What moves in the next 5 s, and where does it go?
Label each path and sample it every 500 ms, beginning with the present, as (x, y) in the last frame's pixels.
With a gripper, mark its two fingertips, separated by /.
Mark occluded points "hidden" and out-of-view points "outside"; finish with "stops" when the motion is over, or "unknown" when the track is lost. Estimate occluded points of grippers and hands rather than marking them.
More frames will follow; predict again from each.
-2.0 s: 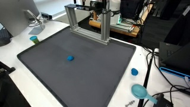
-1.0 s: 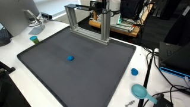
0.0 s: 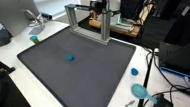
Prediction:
gripper: outside outside (87, 1)/(96, 2) (87, 1)/(96, 3) (89, 3)/(98, 5) (89, 5)/(98, 7) (89, 4)/(98, 7) (89, 4)/(97, 6) (88, 3)/(97, 6) (86, 2)/(95, 4) (88, 1)/(97, 3)

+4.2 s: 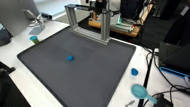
gripper: (87, 3)/(96, 5) (87, 3)/(96, 4) (88, 0)/(98, 2) (89, 1)/(99, 2) (90, 3)/(98, 5) (90, 4)/(97, 6) (91, 4)/(97, 6) (91, 4)/(97, 6) (90, 3)/(96, 6) (91, 3)/(96, 6) (89, 2)/(95, 5)

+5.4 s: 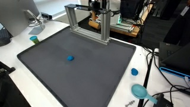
gripper: (90, 3)/(95, 5) (89, 2)/(94, 4) (89, 2)/(94, 4) (89, 2)/(96, 3) outside/(96, 1) outside outside outside outside (89, 1)/(98, 3) (89, 3)/(98, 4)

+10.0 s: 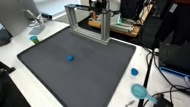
wooden roller with black grip block: (95, 16) (95, 16) (95, 15) (95, 15) (95, 15) (95, 15) (93, 14) (89, 15) (85, 19) (82, 24) (74, 32)
gripper: (90, 3)/(97, 5) (91, 5)/(97, 6) (91, 5)/(97, 6) (91, 5)/(98, 6) (92, 6)/(97, 6) (92, 5)/(97, 5) (91, 3)/(96, 3) outside (78, 8)/(84, 9) (78, 10)/(83, 11) (70, 18)/(75, 20)

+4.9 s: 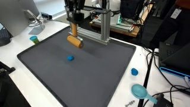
wooden roller with black grip block: (75, 30) (69, 39) (69, 44) (68, 45) (67, 47) (67, 48) (68, 48) (70, 48) (69, 48) (68, 47) (70, 49)
gripper: (72, 17)/(77, 18) (64, 30)/(69, 32) (65, 34)/(70, 36) (63, 36)/(69, 38) (63, 37)/(68, 39) (63, 39)/(68, 41) (63, 39)/(68, 41) (65, 40)/(70, 42) (65, 39)/(70, 41) (63, 36)/(67, 38) (65, 40)/(69, 42)

